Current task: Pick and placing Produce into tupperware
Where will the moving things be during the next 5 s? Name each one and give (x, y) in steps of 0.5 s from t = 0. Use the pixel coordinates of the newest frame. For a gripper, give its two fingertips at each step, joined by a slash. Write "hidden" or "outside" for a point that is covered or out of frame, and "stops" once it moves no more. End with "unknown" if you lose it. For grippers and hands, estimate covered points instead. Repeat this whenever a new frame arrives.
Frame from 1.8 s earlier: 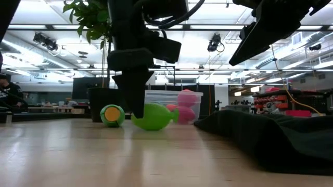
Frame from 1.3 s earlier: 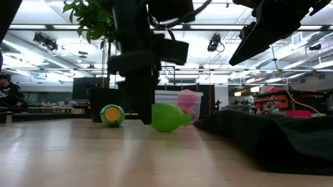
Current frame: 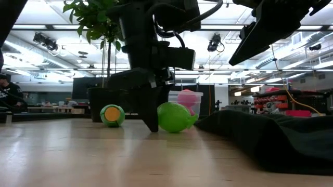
green toy lime: (175, 117) (181, 117) (183, 117) (184, 115) (192, 98) (189, 84) (182, 76) (174, 77) (164, 79) (163, 86) (162, 101)
robot's left gripper: (167, 123)/(159, 133) (183, 120)/(170, 131) (186, 119)/(176, 130) (186, 117)/(176, 128) (191, 104)/(183, 116) (192, 76)/(186, 84) (180, 77)/(176, 85) (173, 77)/(174, 85) (159, 81)/(166, 87) (160, 83)/(167, 89) (173, 81)/(180, 86)
robot's right gripper: (238, 59)/(231, 65) (238, 59)/(231, 65) (238, 59)/(231, 65) (238, 59)/(231, 65) (238, 59)/(231, 65) (249, 54)/(239, 62) (257, 49)/(245, 59) (261, 47)/(248, 58) stops

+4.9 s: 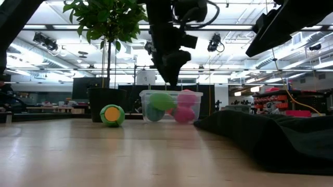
robot's left gripper: (168, 82)/(175, 88) (175, 70)/(180, 75) (141, 62)/(147, 74) (109, 54)/(115, 67) (101, 43)/(95, 60) (91, 74)/(105, 81) (107, 65)/(120, 59) (119, 101)/(133, 99) (118, 119)/(131, 119) (119, 125)/(132, 126) (120, 124)/(133, 126)
robot's right gripper: (261, 45)/(248, 56) (261, 45)/(248, 56) (261, 45)/(248, 56) (257, 45)/(246, 56) (256, 43)/(244, 53) (255, 41)/(243, 52) (241, 37)/(230, 46) (234, 42)/(224, 48) stops

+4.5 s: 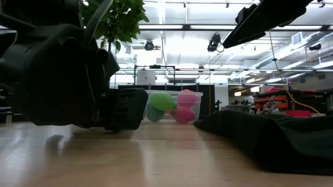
robot's left gripper: (119, 125)/(132, 126) (120, 124)/(133, 126) (122, 125)/(129, 126) (110, 125)/(110, 125) (123, 126)/(130, 125) (143, 114)/(158, 115) (128, 81)/(152, 79) (132, 37)/(154, 30) outside outside outside
robot's right gripper: (234, 40)/(224, 48) (234, 40)/(224, 48) (234, 40)/(224, 48) (235, 40)/(225, 48) (234, 39)/(224, 47) (237, 38)/(225, 47) (236, 42)/(224, 50) (225, 34)/(215, 44) (160, 52)/(158, 62) (124, 70)/(127, 78) (98, 81)/(96, 71)

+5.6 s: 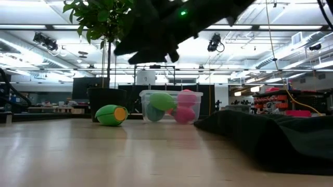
toy corn in green husk: (111, 115) (111, 115) (111, 115) (111, 115) (111, 115) (111, 115) (110, 115) (105, 115) (88, 115) (81, 115) (83, 115)
robot's right gripper: (116, 55)/(130, 64) (102, 67)/(118, 70) (105, 79)/(121, 81) (101, 90)/(117, 93) (97, 95)/(114, 99) (97, 97)/(114, 102) (102, 100)/(119, 103) (104, 104)/(120, 106) (97, 124)/(115, 125) (81, 108)/(99, 110) (78, 102)/(96, 105)

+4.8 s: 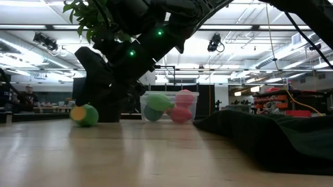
robot's left gripper: outside outside outside outside outside outside outside outside outside (111, 27)/(120, 28) (64, 53)/(77, 52)
robot's right gripper: (79, 104)/(97, 106) (74, 104)/(88, 104) (73, 102)/(83, 97) (81, 102)/(92, 100) (79, 101)/(92, 100) (75, 93)/(91, 96) (77, 92)/(94, 97) (84, 99)/(97, 99) (179, 75)/(173, 72) (220, 63)/(213, 61) (225, 73)/(218, 70)

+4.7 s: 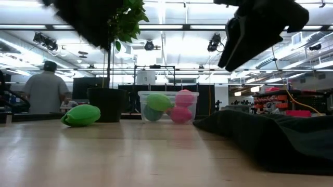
robot's left gripper: (97, 45)/(108, 49) (54, 44)/(67, 40) (73, 55)/(86, 50) (74, 64)/(88, 63) (74, 64)/(87, 62) (76, 65)/(88, 64) (70, 76)/(90, 76) (75, 92)/(97, 89) (71, 102)/(96, 103) (70, 113)/(97, 116) (71, 118)/(97, 123)
robot's right gripper: (227, 71)/(220, 67) (215, 68)/(210, 66) (213, 68)/(208, 65) (214, 68)/(209, 66) (213, 67)/(208, 66) (212, 66)/(207, 65) (212, 66)/(207, 65) (211, 65)/(207, 65) stops

